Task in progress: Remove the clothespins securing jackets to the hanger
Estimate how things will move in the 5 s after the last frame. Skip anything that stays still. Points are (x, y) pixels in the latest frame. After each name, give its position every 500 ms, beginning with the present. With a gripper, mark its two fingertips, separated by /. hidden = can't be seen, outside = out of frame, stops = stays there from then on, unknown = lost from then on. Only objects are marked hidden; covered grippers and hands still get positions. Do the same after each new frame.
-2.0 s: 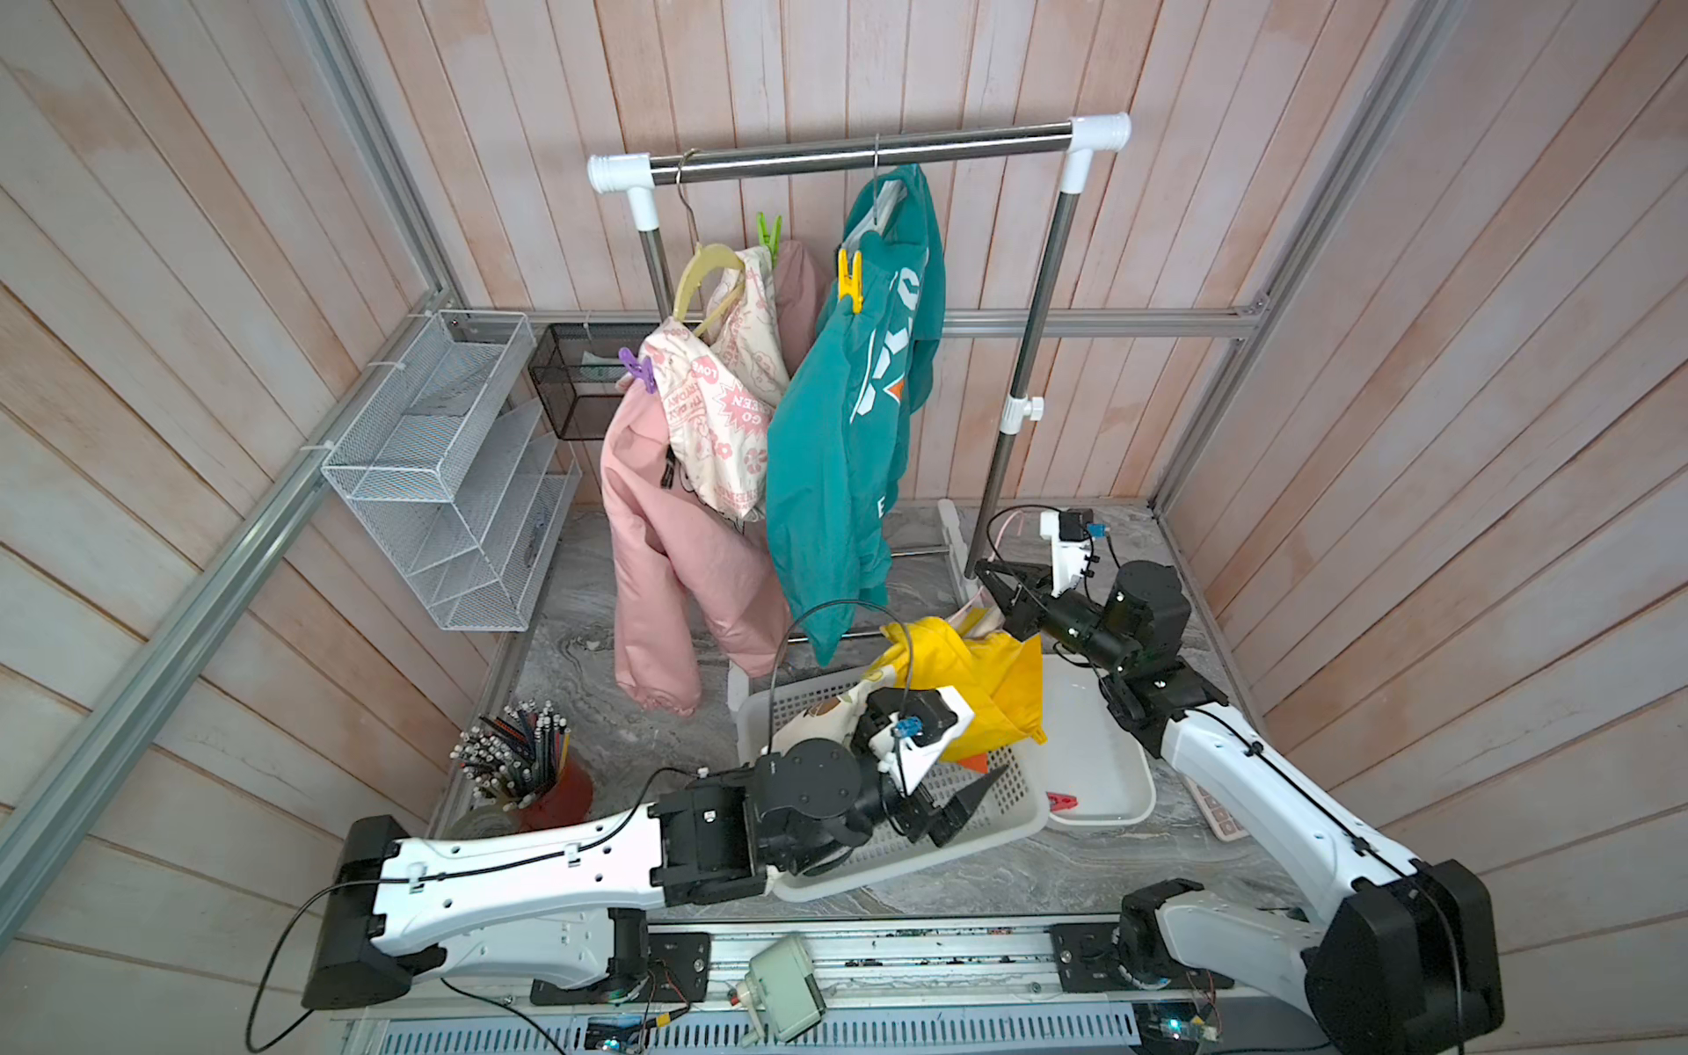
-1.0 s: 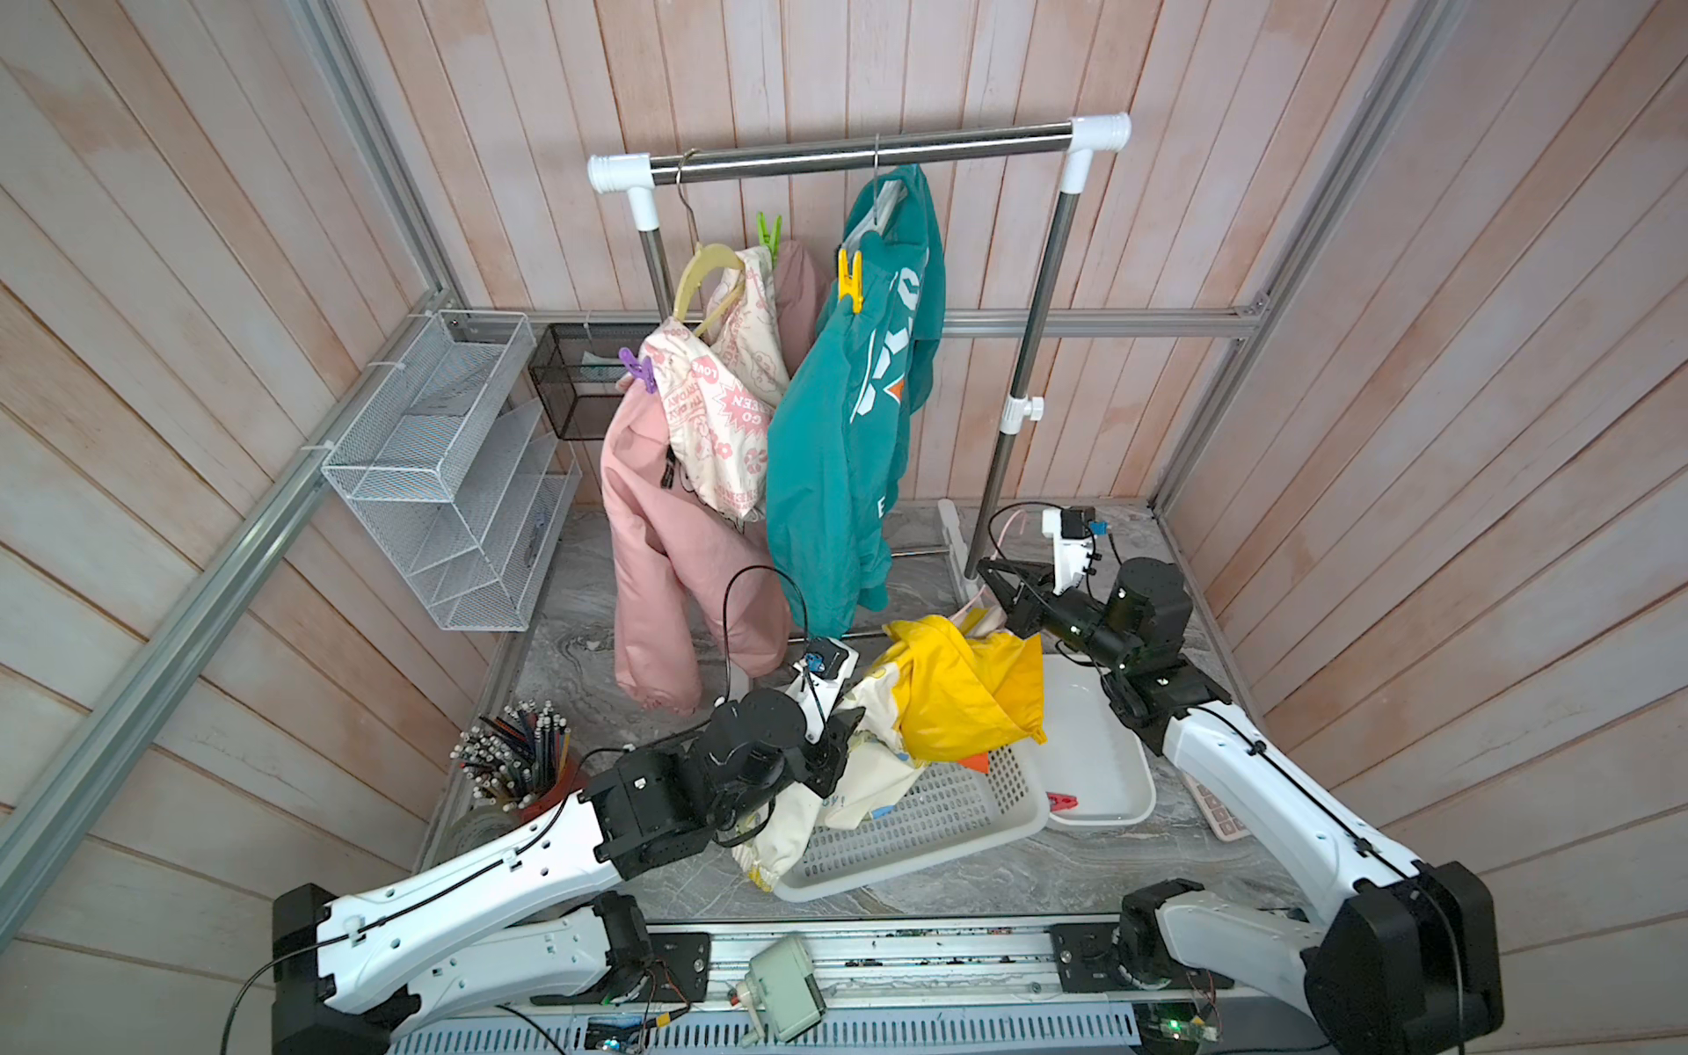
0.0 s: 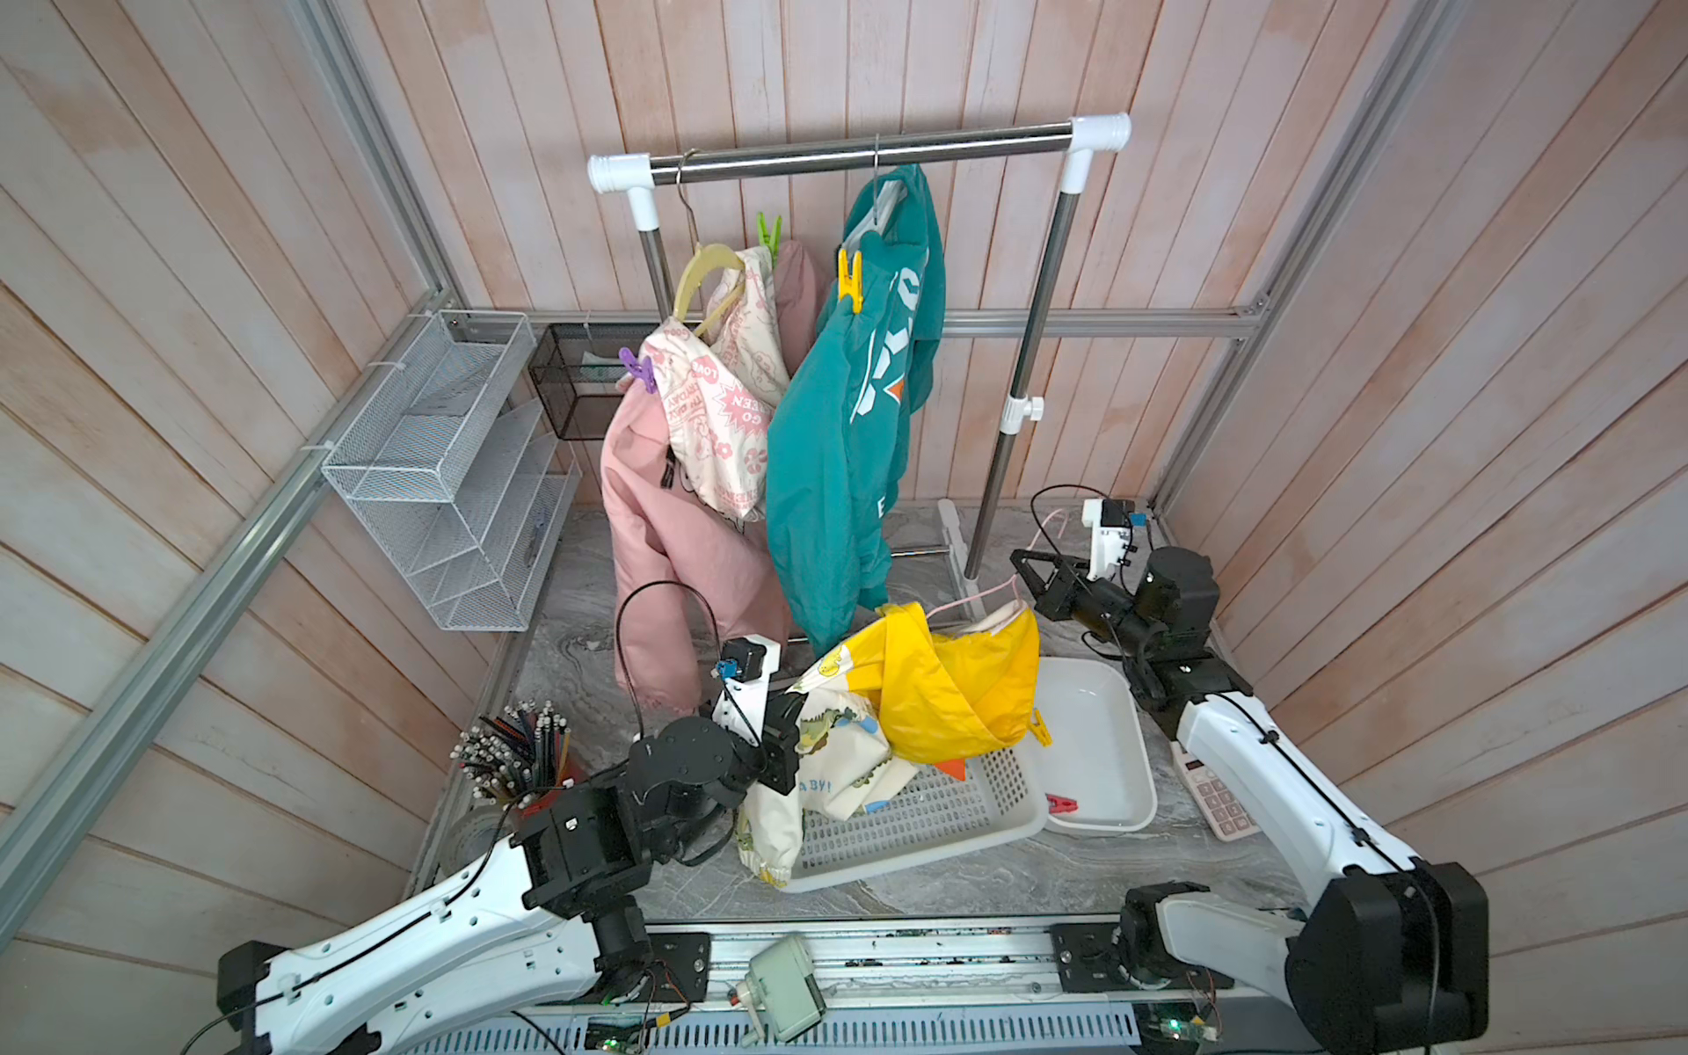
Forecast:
pink wire hanger: (971, 601) (968, 593) (970, 591) (969, 593) (967, 593) (960, 590) (960, 575) (967, 571) (987, 548) (1007, 525) (1013, 519)
robot's left gripper: (803, 689)/(804, 690) (785, 685)/(786, 685) (792, 654)/(850, 679) (820, 622)/(866, 648) (850, 642)/(853, 644) (831, 645)/(832, 646) (804, 640)/(805, 640) (834, 641)/(835, 641) (847, 638)/(848, 638) (859, 627)/(860, 628) (881, 635)/(881, 635)
robot's right gripper: (1016, 554)/(1018, 554) (1017, 554)/(1018, 555) (1019, 553)/(1021, 553) (1014, 553)/(1016, 553) (1013, 553)/(1015, 554) (1010, 553)/(1012, 553) (1017, 548)/(1018, 549) (1024, 536)/(1025, 537) (1024, 501)/(1025, 502) (1074, 477)/(1074, 477) (1081, 465)/(1081, 465)

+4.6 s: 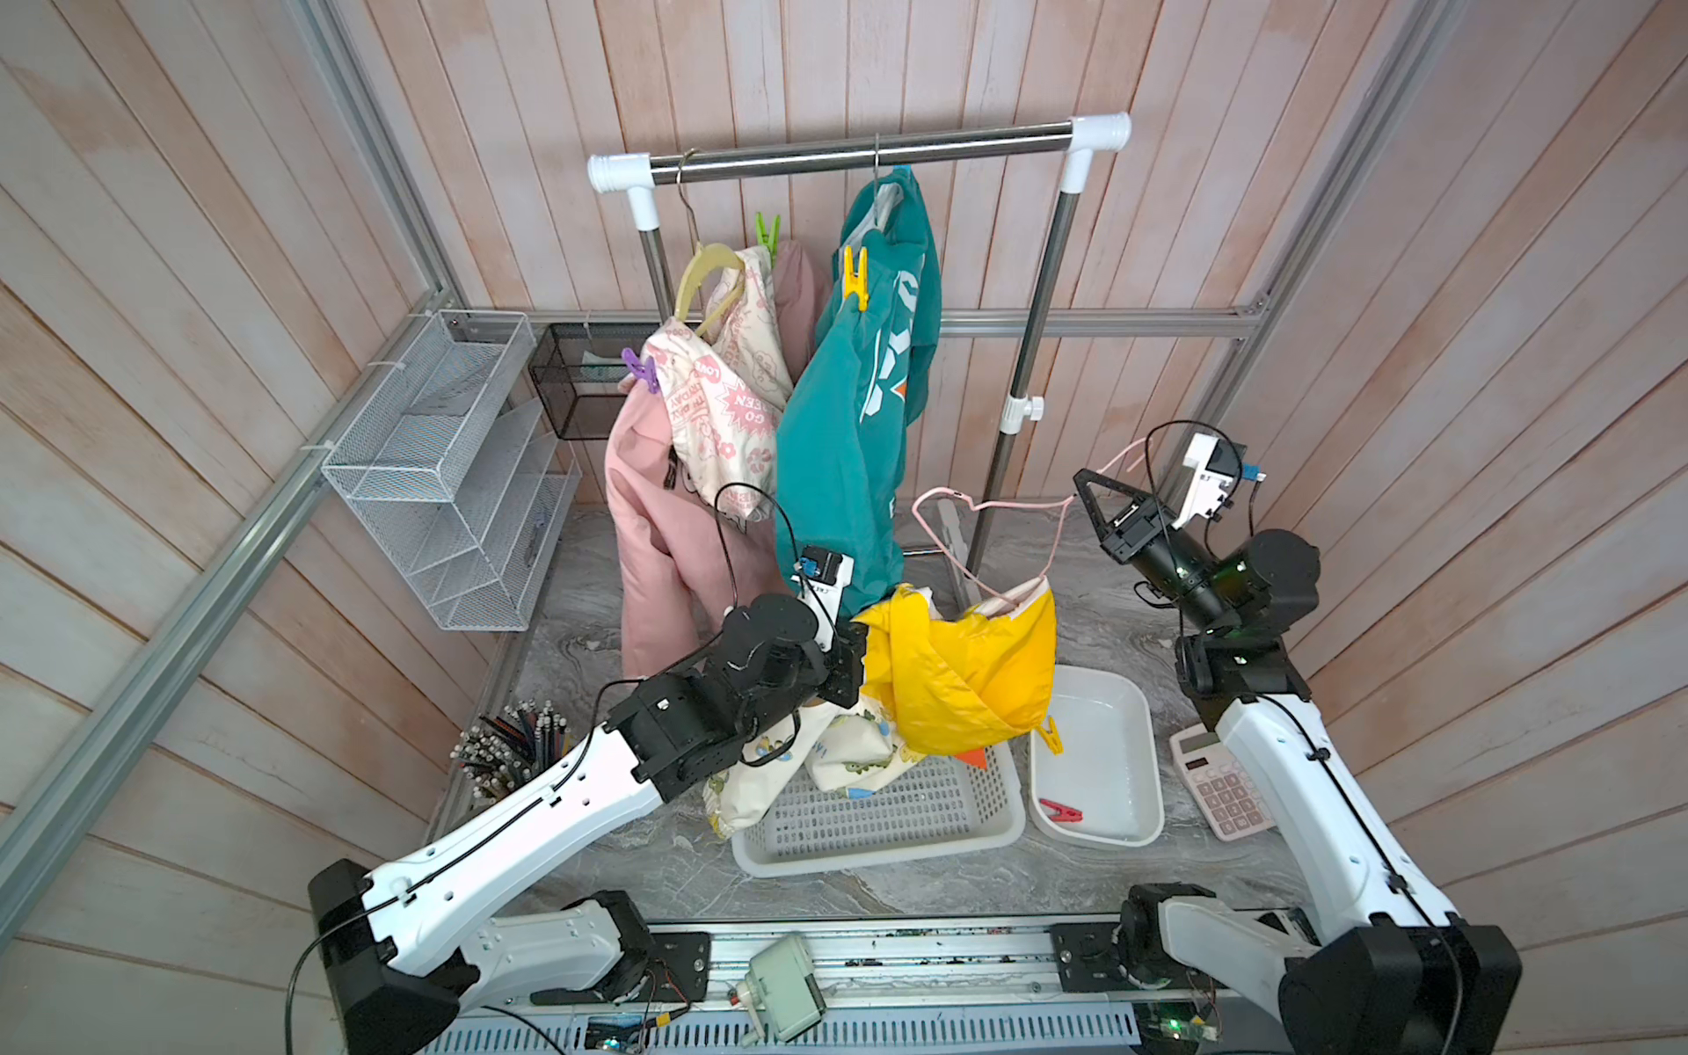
pink wire hanger: (1010, 522) (1013, 519) (1015, 522) (1015, 550) (1016, 559) (1011, 559) (1008, 559) (993, 550) (971, 533) (973, 422) (979, 322)
robot's left gripper: (864, 629)/(865, 629) (883, 634)/(883, 634) (868, 657)/(881, 661) (855, 642)/(913, 671) (852, 564)/(917, 602) (898, 586)/(937, 618) (923, 612)/(934, 623) (931, 620)/(932, 621) (914, 592)/(915, 593) (909, 540)/(910, 541) (924, 485)/(926, 486)
robot's right gripper: (1079, 474)/(1080, 474) (1077, 465)/(1078, 465) (1085, 454)/(1086, 454) (1073, 484)/(1075, 483) (1061, 499)/(1063, 498) (1047, 506)/(1049, 505) (1042, 501)/(1044, 500) (1034, 503)/(1047, 493) (1086, 492)/(1125, 474) (1125, 501)/(1165, 499) (1127, 503)/(1167, 503)

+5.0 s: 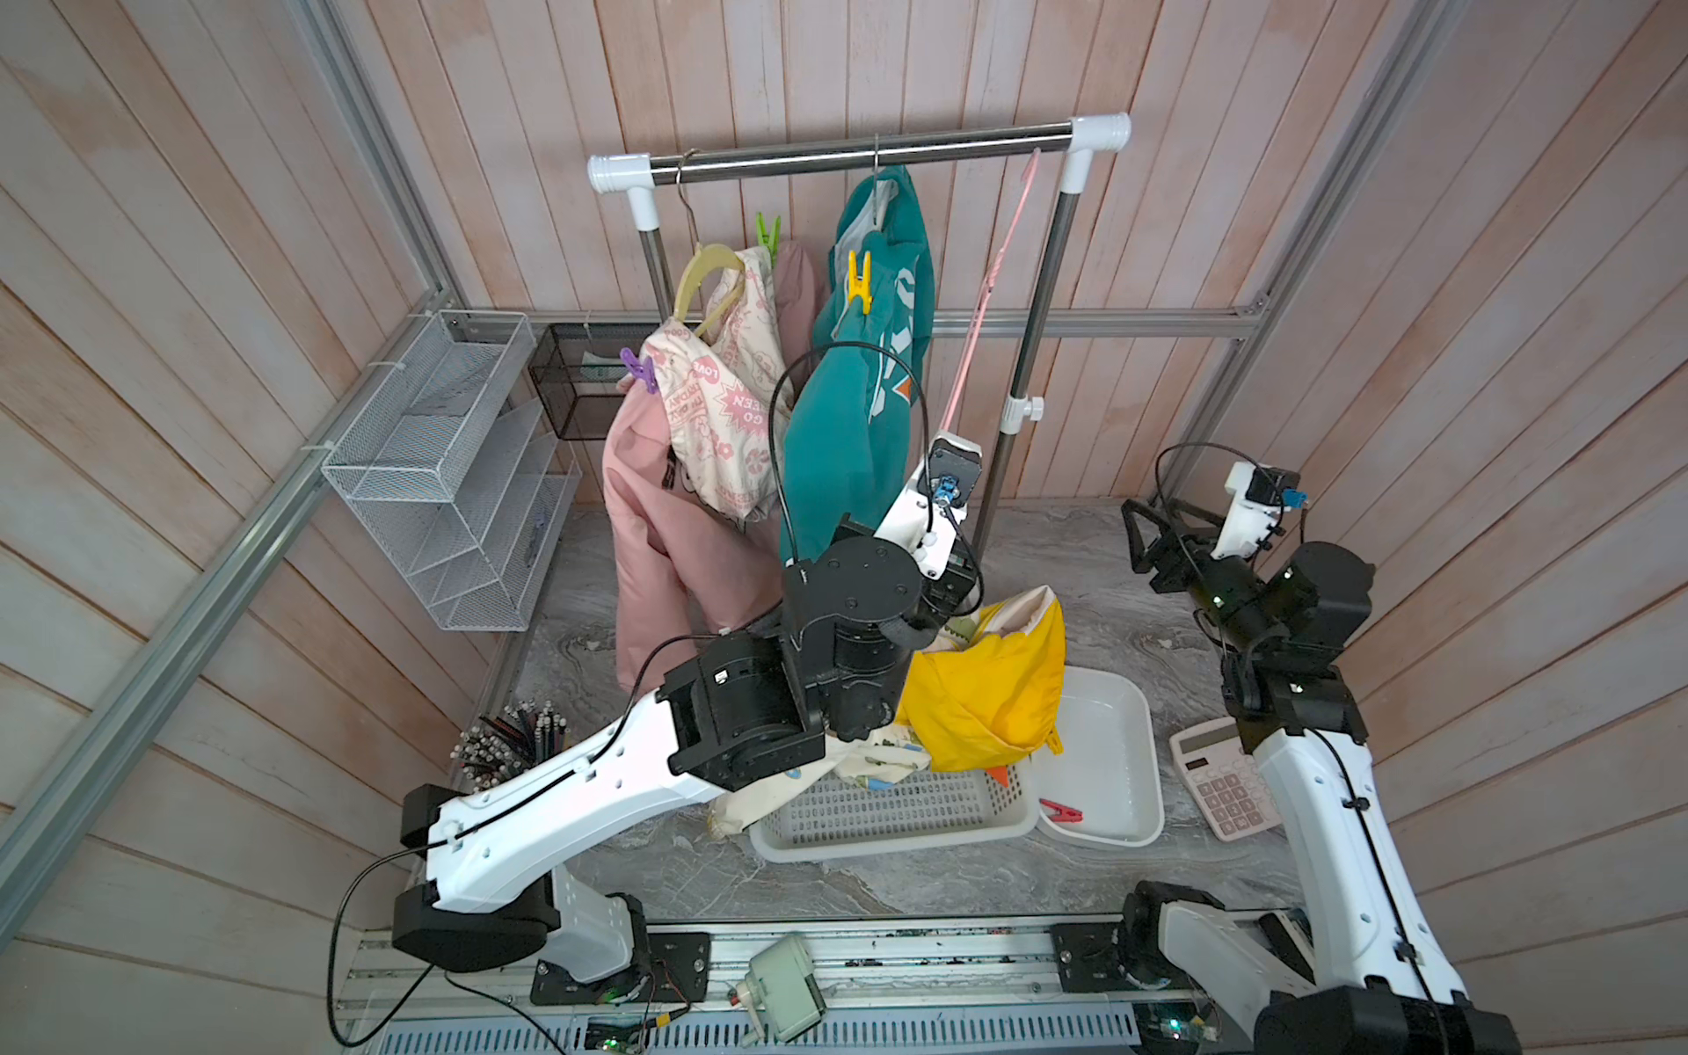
yellow and cream jacket: (928, 709) (928, 709) (928, 709) (928, 709) (928, 709) (928, 709) (928, 708) (920, 710) (899, 717) (899, 741) (897, 741)
pink wire hanger: (979, 322) (982, 295) (985, 269) (988, 257) (1000, 271) (1002, 302) (1008, 309) (997, 306) (989, 301) (973, 306) (963, 303)
robot's left gripper: (925, 485)/(926, 486) (938, 413)/(939, 414) (953, 404)/(954, 404) (955, 394)/(956, 394) (953, 406)/(986, 416) (1004, 518)/(1077, 566) (863, 659)/(935, 684) (805, 770)/(854, 777) (831, 744)/(847, 744) (819, 722)/(860, 724) (816, 759)/(865, 760)
robot's right gripper: (1127, 503)/(1167, 503) (1118, 515)/(1157, 516) (1105, 547)/(1142, 550) (1101, 553)/(1138, 556) (1088, 583)/(1119, 590) (1053, 597)/(1075, 607) (1019, 615)/(1040, 626) (1008, 614)/(1010, 615) (936, 632)/(936, 631) (918, 705)/(919, 705) (916, 715)/(917, 715)

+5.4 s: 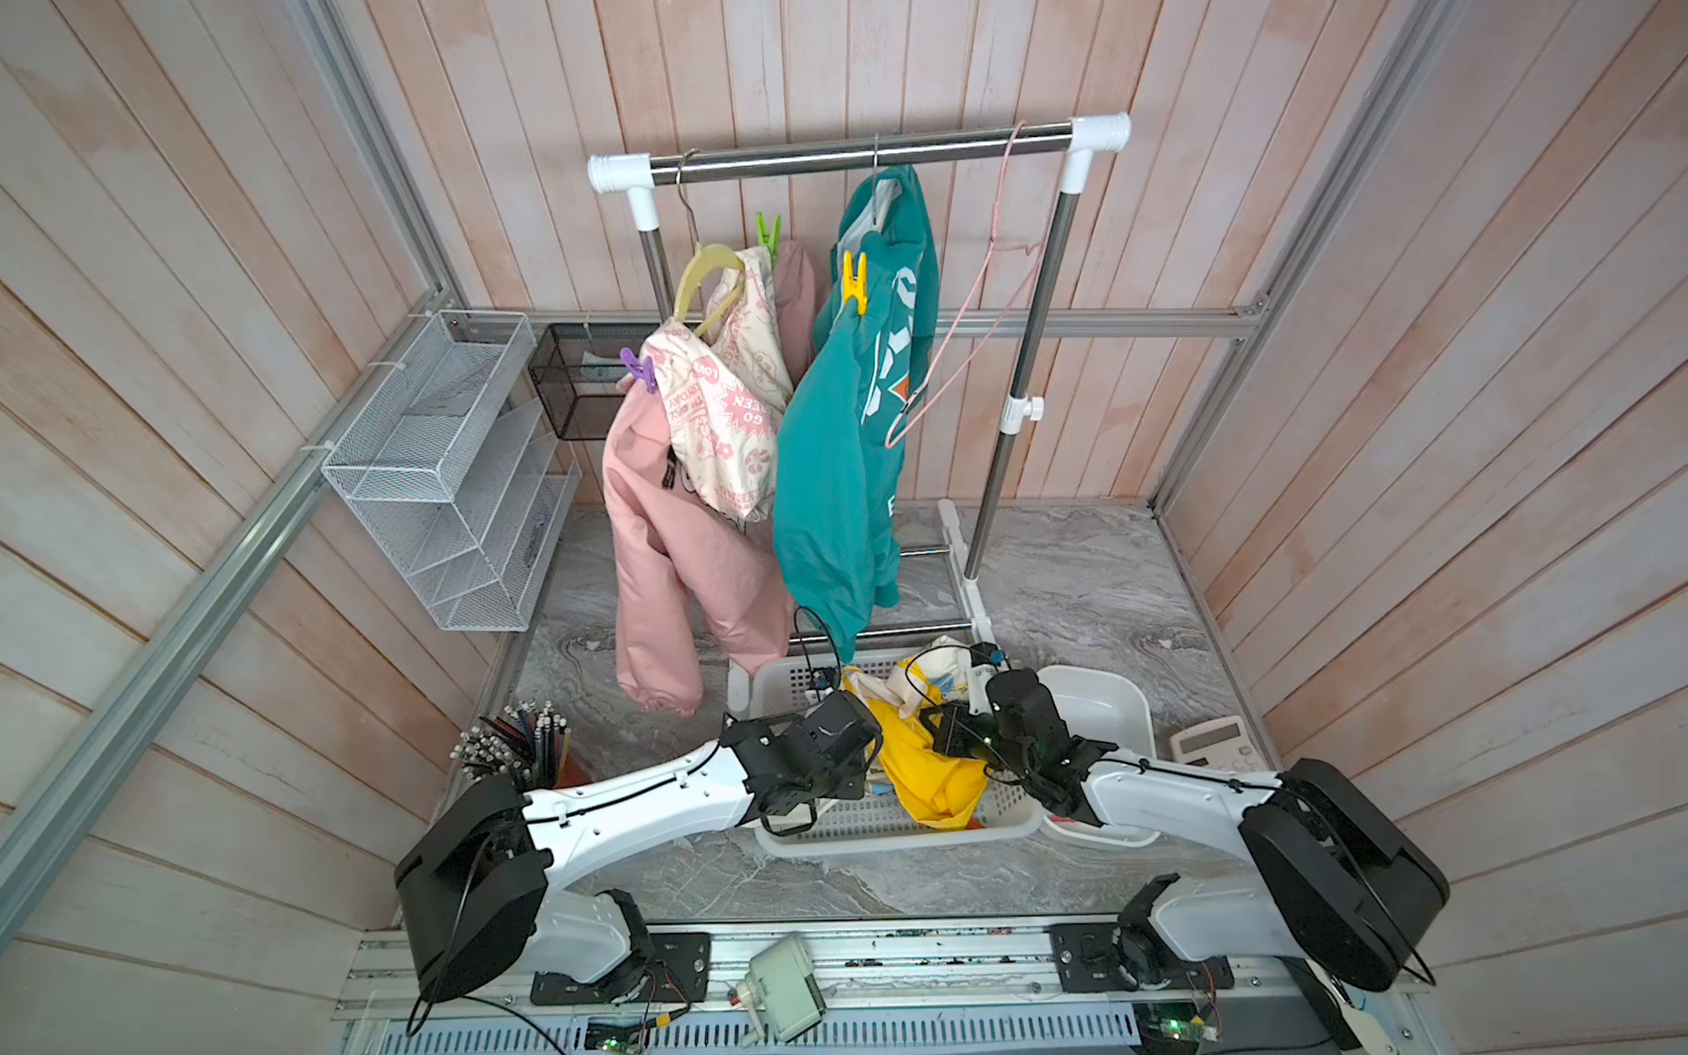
robot's left gripper: (842, 764)/(848, 764) (909, 729)/(910, 729) (859, 751)/(889, 756) (866, 710)/(938, 740) (864, 652)/(954, 696) (767, 460)/(885, 480) (813, 344)/(887, 364) (849, 342)/(880, 351) (861, 338)/(867, 339) (853, 328)/(859, 330) (845, 314)/(851, 315)
robot's right gripper: (923, 714)/(924, 714) (923, 716)/(924, 716) (921, 717)/(922, 717) (922, 685)/(950, 681) (976, 639)/(1008, 632) (1007, 619)/(1038, 614) (1007, 619)/(1038, 613) (1011, 622)/(1042, 616) (1018, 629)/(1050, 625) stops

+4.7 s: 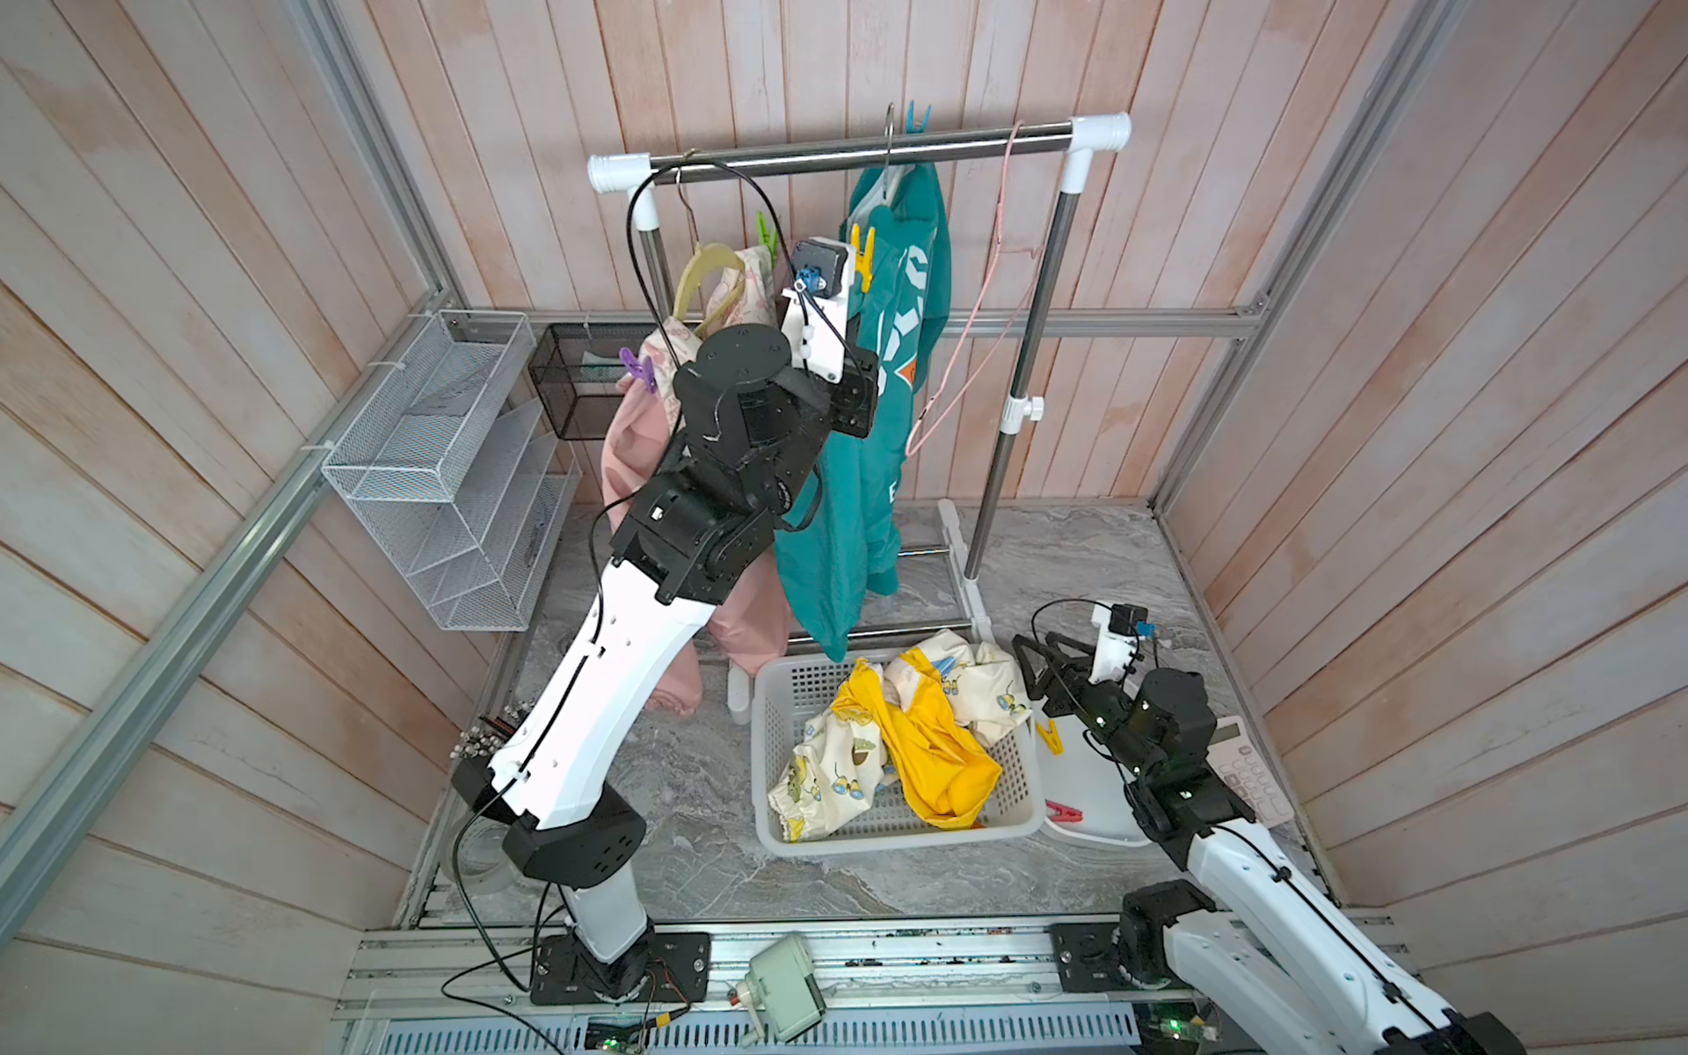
teal jacket: (857, 398) (855, 394) (858, 409) (862, 430) (838, 476) (844, 540) (828, 575) (812, 603) (810, 626) (819, 638) (853, 640)
grey hanger: (883, 206) (877, 201) (882, 215) (889, 232) (871, 285) (878, 357) (872, 412) (860, 452) (866, 488) (886, 510) (932, 515)
yellow clothespin: (862, 256) (856, 249) (856, 269) (857, 295) (842, 342) (835, 410) (814, 465) (776, 506) (758, 546) (769, 568) (828, 569)
blue clothespin: (918, 121) (913, 113) (921, 126) (931, 145) (909, 211) (924, 281) (928, 335) (928, 371) (955, 402) (980, 423) (1022, 437)
robot's left gripper: (848, 317)/(854, 318) (843, 312)/(849, 314) (841, 325)/(847, 327) (841, 358)/(848, 360) (827, 394)/(833, 396) (825, 467)/(831, 469) (789, 526)/(795, 529) (756, 566)/(761, 570) (742, 611)/(746, 615) (732, 630)/(736, 635) (798, 623)/(802, 628)
robot's right gripper: (1017, 638)/(1048, 636) (1017, 638)/(1048, 637) (1018, 637)/(1048, 637) (1017, 637)/(1047, 637) (1015, 638)/(1045, 638) (1024, 619)/(1055, 619) (1022, 599)/(1056, 592) (1021, 584)/(1058, 574) (1042, 572)/(1081, 566) (1030, 547)/(1061, 544) (958, 575)/(979, 567)

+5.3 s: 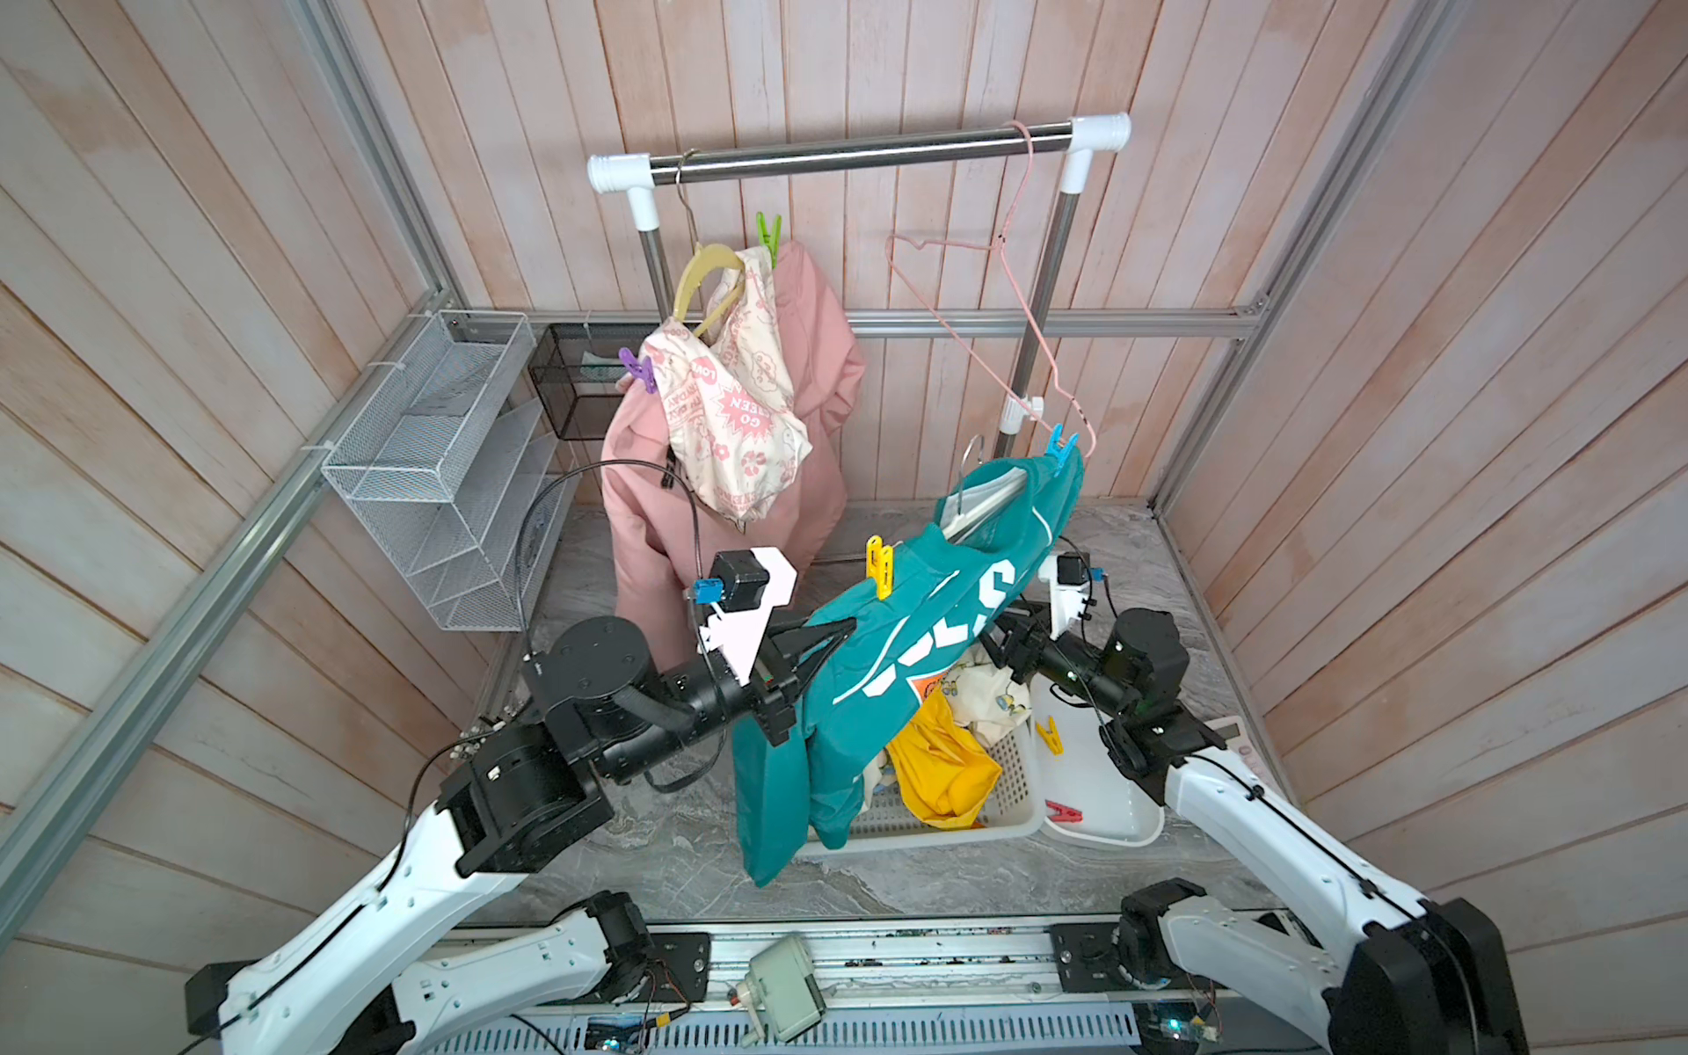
pink wire hanger: (1002, 311) (999, 310) (997, 309) (997, 311) (991, 307) (983, 306) (966, 306) (959, 306) (966, 306) (976, 306) (981, 304)
teal jacket: (891, 638) (895, 663) (893, 673) (883, 662) (878, 660) (871, 655) (871, 677) (871, 690) (866, 684) stops
grey hanger: (973, 517) (980, 542) (976, 554) (957, 549) (944, 549) (933, 533) (936, 552) (934, 562) (929, 553) (928, 555) (914, 549)
yellow clothespin: (878, 567) (895, 580) (892, 590) (860, 593) (841, 597) (834, 584) (856, 589) (866, 593) (867, 582) stops
blue clothespin: (1063, 443) (1058, 476) (1051, 491) (1042, 480) (1036, 474) (1023, 453) (1011, 488) (996, 506) (990, 495) (985, 504) (957, 497)
robot's left gripper: (851, 617)/(855, 622) (881, 605)/(885, 609) (860, 628)/(863, 632) (830, 640)/(833, 645) (812, 647)/(815, 652) (797, 635)/(800, 640) (823, 627)/(827, 630) (839, 632)/(843, 635) (841, 617)/(845, 620) stops
robot's right gripper: (965, 610)/(981, 602) (983, 681)/(998, 679) (1033, 660)/(1081, 662) (1031, 635)/(1087, 624) (1007, 598)/(1050, 570) (994, 606)/(994, 605) (962, 674)/(962, 674) (961, 685)/(962, 685) (940, 687)/(962, 675) (903, 733)/(928, 717) (916, 750)/(943, 735)

